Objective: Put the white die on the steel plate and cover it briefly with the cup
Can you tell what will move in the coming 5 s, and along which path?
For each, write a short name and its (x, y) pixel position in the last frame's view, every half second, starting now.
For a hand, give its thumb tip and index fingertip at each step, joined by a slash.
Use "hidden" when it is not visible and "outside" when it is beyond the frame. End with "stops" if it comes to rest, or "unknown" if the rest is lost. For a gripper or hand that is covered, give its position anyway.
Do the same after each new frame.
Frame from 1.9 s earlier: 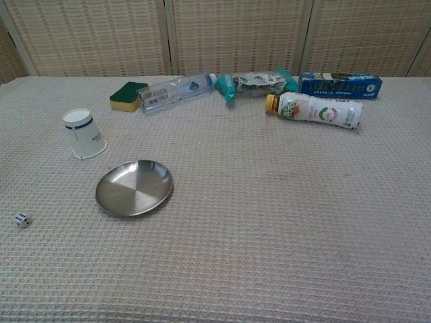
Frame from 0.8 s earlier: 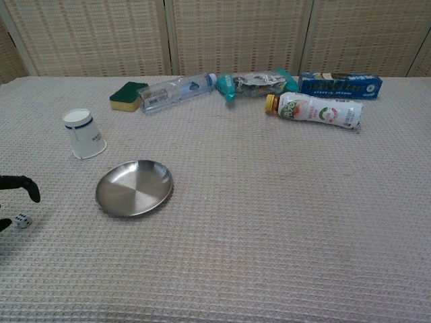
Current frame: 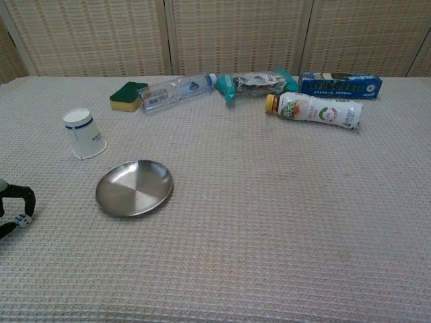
white die: (24, 220) (26, 218) (71, 180) (132, 184) (143, 185) stops
white paper cup: (85, 134) (85, 134) (85, 134) (85, 134) (85, 134) (85, 134) (85, 134) (85, 134) (85, 136) (95, 139) (113, 155)
robot hand: (16, 224)/(29, 215) (19, 222)/(31, 213) (65, 184)/(77, 174) (123, 186)/(137, 174) (112, 173)/(139, 142) (70, 120)/(91, 73) (83, 128)/(104, 85) (82, 135)/(96, 108) (84, 139)/(94, 120) (93, 142)/(108, 124) (109, 159)/(129, 141)

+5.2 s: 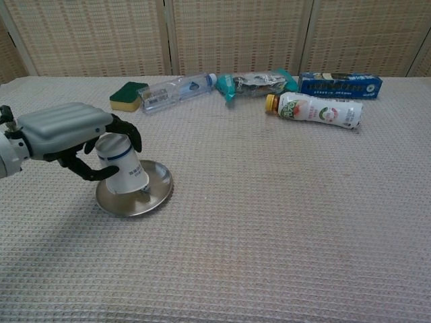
white die: (143, 185) hidden hidden hidden hidden hidden hidden hidden hidden (106, 178) (106, 178)
white paper cup: (122, 164) (131, 168) (122, 167) (113, 168) (112, 169) (108, 164) (108, 166) (105, 168) (86, 152) (52, 152) (25, 167)
round steel plate: (134, 188) (134, 188) (128, 186) (120, 183) (117, 182) (111, 179) (109, 182) stops
robot hand: (118, 169)/(139, 151) (127, 173)/(147, 155) (119, 173)/(139, 157) (111, 174)/(129, 158) (111, 174)/(129, 159) (107, 169)/(124, 154) (107, 170)/(124, 156) (104, 172)/(121, 158) (86, 157)/(103, 142) (52, 155)/(71, 140) (27, 171)/(51, 142)

